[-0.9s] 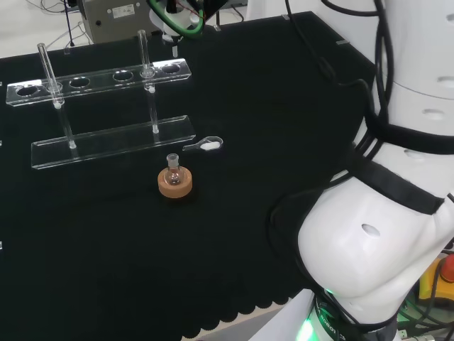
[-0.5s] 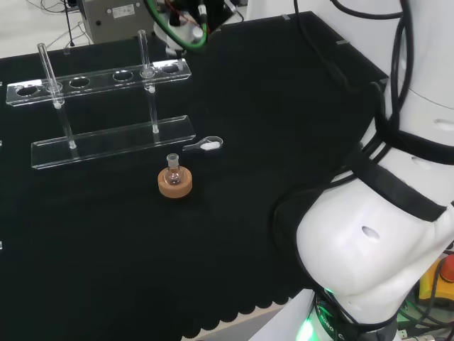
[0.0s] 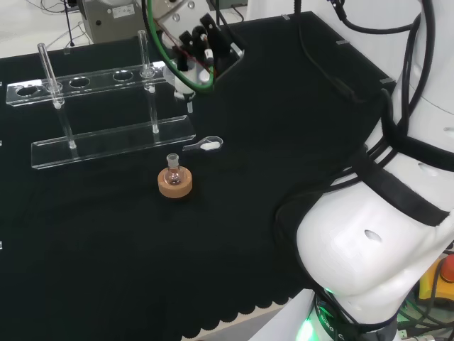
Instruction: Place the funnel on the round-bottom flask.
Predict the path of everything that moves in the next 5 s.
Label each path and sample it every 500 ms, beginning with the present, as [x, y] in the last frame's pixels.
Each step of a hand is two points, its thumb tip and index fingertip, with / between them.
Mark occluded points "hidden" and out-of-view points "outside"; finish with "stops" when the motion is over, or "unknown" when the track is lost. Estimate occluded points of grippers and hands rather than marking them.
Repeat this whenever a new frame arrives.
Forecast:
translucent plastic funnel: [184, 83] [186, 99] [179, 110] [172, 121] [167, 124] [166, 126] [166, 128] [168, 130] [169, 132] [169, 134] [170, 136]
white and black robot hand: [182, 97]/[184, 73] [183, 114]/[186, 90] [176, 124]/[179, 100] [169, 134]/[172, 110] [164, 137]/[166, 113] [163, 139]/[165, 115] [163, 141]/[165, 117] [165, 142]/[166, 118] [166, 143]/[167, 120] [165, 146]/[167, 122] [165, 149]/[167, 125]

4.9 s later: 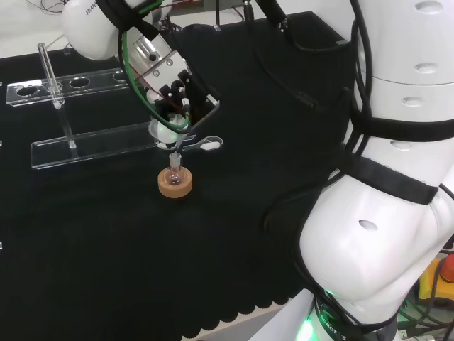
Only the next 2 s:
translucent plastic funnel: [170, 136] [170, 138] [173, 143] stops
white and black robot hand: [165, 148]/[167, 125] [165, 151]/[167, 126] [163, 151]/[167, 123] [163, 147]/[172, 117] [165, 140]/[180, 110]

